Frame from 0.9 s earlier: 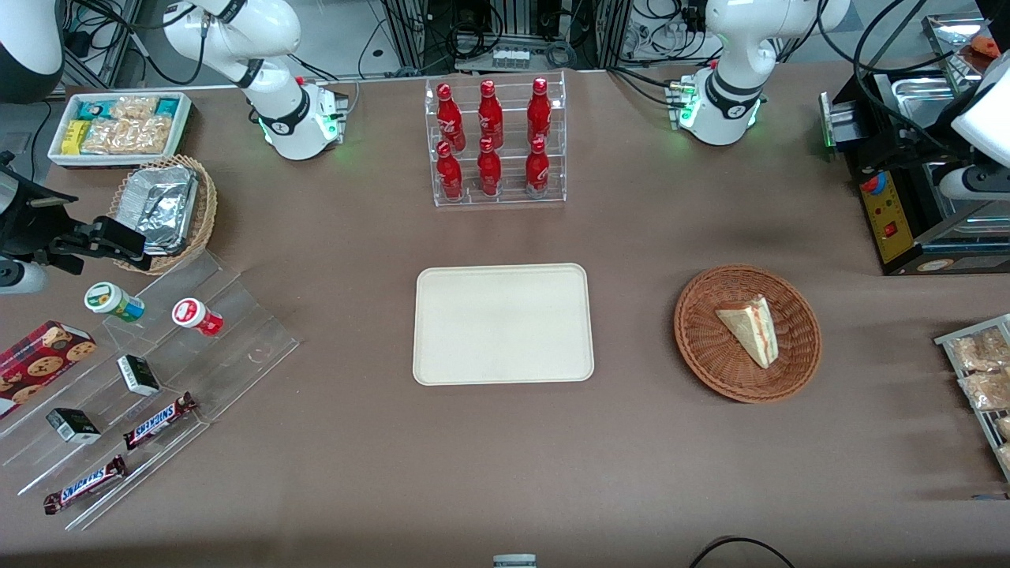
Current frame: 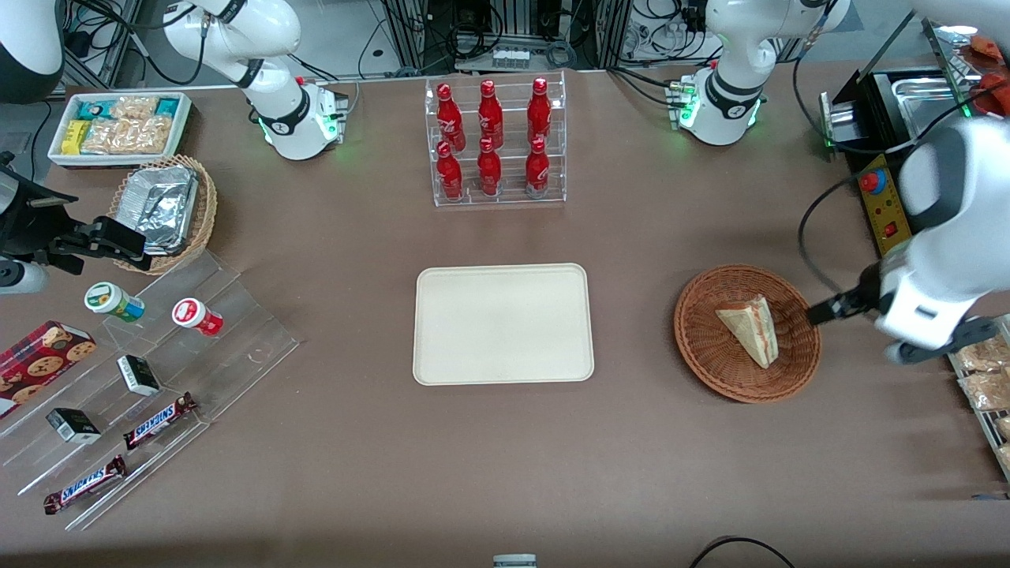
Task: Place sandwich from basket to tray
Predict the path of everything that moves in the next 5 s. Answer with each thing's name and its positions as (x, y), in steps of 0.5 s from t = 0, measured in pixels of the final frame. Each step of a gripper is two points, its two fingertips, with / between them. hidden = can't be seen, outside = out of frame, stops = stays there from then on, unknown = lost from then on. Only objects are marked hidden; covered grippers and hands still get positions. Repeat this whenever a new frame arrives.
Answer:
triangular sandwich: (751, 328) (751, 328) (751, 328) (746, 326) (709, 313) (617, 309) (517, 314) (498, 317) stops
gripper: (812, 318)/(862, 300) (758, 348)/(793, 323) (744, 334)/(777, 309) (743, 330)/(758, 317) (739, 300)/(745, 297) (595, 279)/(602, 278) (513, 294)/(520, 294) (497, 302)/(503, 302) (495, 306)/(509, 306) (480, 308)/(524, 305) (593, 293)/(648, 274)

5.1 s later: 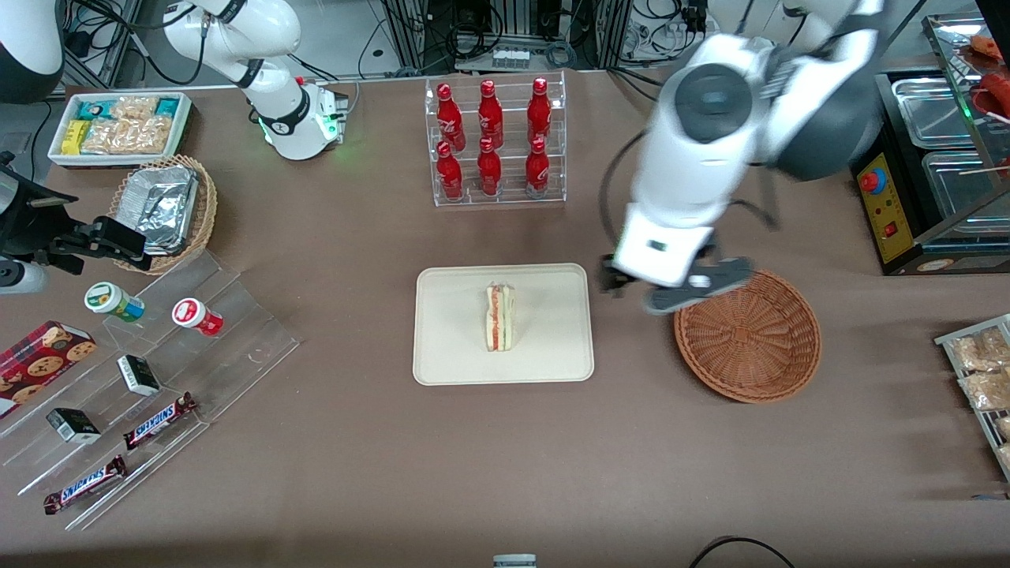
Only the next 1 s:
gripper: (616, 292)/(672, 272) (754, 299)/(814, 279) (842, 280)/(906, 269)

